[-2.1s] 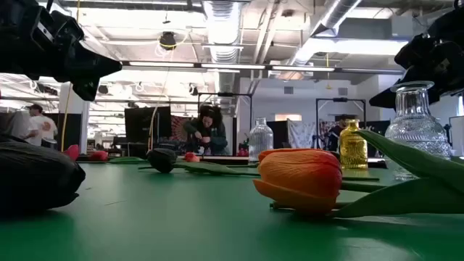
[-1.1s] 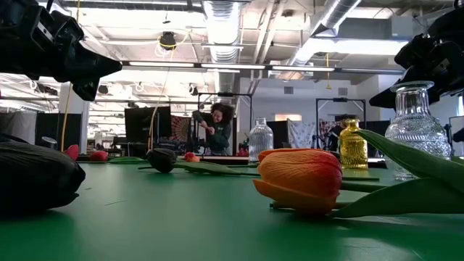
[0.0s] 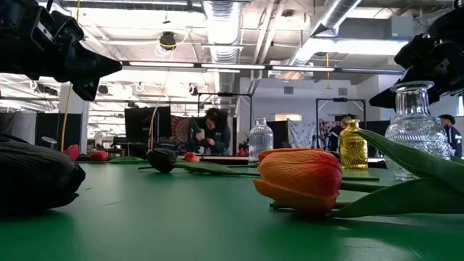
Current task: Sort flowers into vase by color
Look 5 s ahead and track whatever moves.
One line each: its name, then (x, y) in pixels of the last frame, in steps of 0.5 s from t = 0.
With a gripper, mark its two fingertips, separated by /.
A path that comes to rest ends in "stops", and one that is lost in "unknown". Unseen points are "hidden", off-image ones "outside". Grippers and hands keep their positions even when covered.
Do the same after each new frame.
robot's left gripper: (121, 68)/(121, 68) (124, 66)/(124, 66) (123, 56)/(123, 56) (115, 28)/(115, 28) outside outside (159, 6)/(159, 6) (161, 8)/(161, 8) (162, 10)/(162, 10) stops
robot's right gripper: (371, 103)/(370, 104) (371, 103)/(370, 104) (366, 91)/(365, 93) (362, 50)/(361, 53) (337, 18)/(336, 20) (306, 9)/(305, 12) (339, 51)/(339, 51) (388, 75)/(390, 76) (406, 97)/(409, 97) (426, 131)/(437, 129) (421, 149)/(446, 145)

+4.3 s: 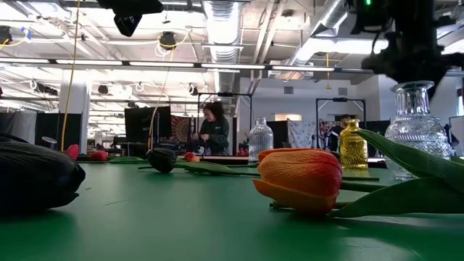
black tulip: (384, 162) (384, 162) (384, 162) (384, 162) (383, 161) (366, 125) (340, 83) (315, 41) (294, 22) (282, 36) (273, 46)
robot's left gripper: (162, 10)/(162, 10) (163, 12)/(163, 12) (163, 12)/(163, 12) (161, 15)/(161, 15) (159, 19)/(159, 19) (159, 19)/(159, 19) (159, 19)/(159, 19) (159, 20)/(159, 20) (161, 24)/(161, 24) stops
robot's right gripper: (419, 113)/(425, 113) (424, 143)/(446, 140) (430, 161)/(453, 154) (428, 181)/(447, 173) (431, 165)/(432, 165) (368, 123)/(370, 123) (328, 57)/(329, 58) (314, 8)/(315, 10) outside (274, 13)/(275, 14) (275, 15)/(276, 16)

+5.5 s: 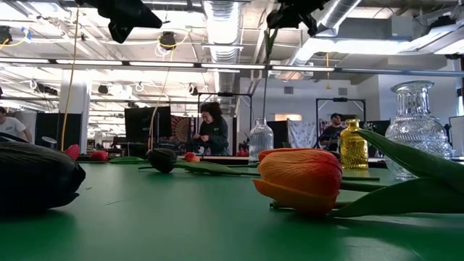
black tulip: (268, 59) (259, 86) (262, 89) (266, 93) (268, 96) (268, 96) (268, 96) hidden hidden hidden (268, 96)
black tulip: (232, 169) (232, 169) (232, 169) (232, 169) (232, 169) (232, 169) (232, 169) (232, 169) (232, 169) (236, 170) (234, 141)
robot's left gripper: (161, 26)/(161, 26) (159, 26)/(159, 26) (159, 26)/(159, 26) (159, 25)/(159, 25) (139, 39)/(139, 39) (148, 51)/(148, 51) (152, 55)/(148, 46) (137, 68)/(131, 55) stops
robot's right gripper: (268, 26)/(269, 28) (255, 52)/(259, 55) (260, 58)/(271, 65) (271, 35)/(281, 43) outside/(275, 15) outside/(264, 13) (225, 81)/(230, 95) (211, 161)/(223, 164) (222, 174)/(235, 172) (233, 176)/(235, 175) (227, 139)/(228, 139)

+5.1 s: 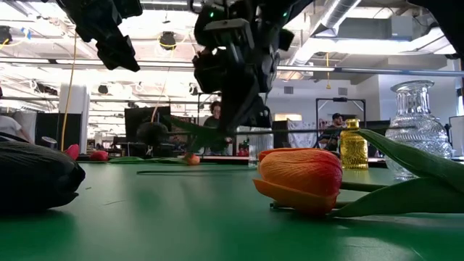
black tulip: (233, 134) (221, 56) (299, 9) hidden hidden (246, 30) (256, 36) (255, 47) (255, 62) (257, 72) (257, 76)
robot's left gripper: (137, 69)/(131, 57) (133, 57)/(127, 45) (131, 35)/(128, 23) (137, 42)/(135, 31) (141, 51)/(141, 41) (145, 59)/(147, 49) stops
robot's right gripper: (223, 127)/(224, 127) (216, 42)/(216, 43) outside outside outside (245, 17)/(245, 17) (255, 29)/(255, 30) (254, 36)/(254, 36) (251, 50)/(252, 50) (253, 56)/(255, 58) (257, 71)/(261, 74)

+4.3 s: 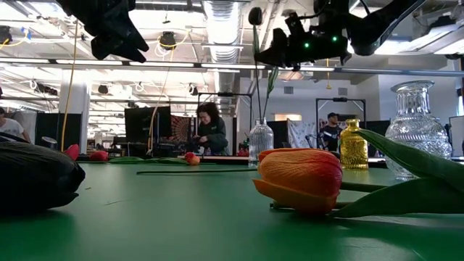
black tulip: (257, 70) (257, 75) (257, 79) (257, 83) stops
black tulip: (33, 177) (33, 177) (33, 177) (33, 177) (33, 177) (33, 177) (33, 177) (33, 177) (33, 177) (37, 175) (45, 171)
robot's left gripper: (145, 61)/(147, 51) (145, 61)/(147, 51) (144, 61)/(147, 51) (145, 60)/(146, 50) (150, 52)/(150, 42) (149, 47)/(144, 37) (133, 31)/(120, 12) outside outside outside outside
robot's right gripper: (254, 57)/(255, 58) (253, 62)/(257, 65) (266, 70)/(270, 73) (275, 50)/(277, 56) (271, 26)/(269, 39) (259, 8)/(256, 33) outside/(301, 38) outside/(349, 44) outside/(349, 43) outside/(351, 44) outside/(347, 46)

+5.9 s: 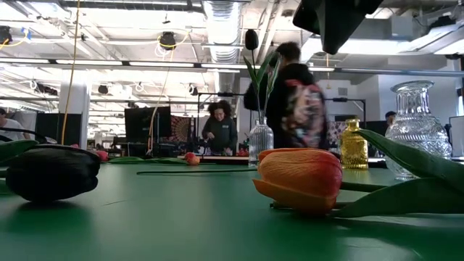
black tulip: (44, 172) (45, 88) hidden hidden hidden hidden hidden hidden hidden hidden hidden
robot's right gripper: (367, 10)/(333, 51) (365, 11)/(332, 52) outside/(299, 14) outside/(218, 7) outside outside outside outside outside outside outside

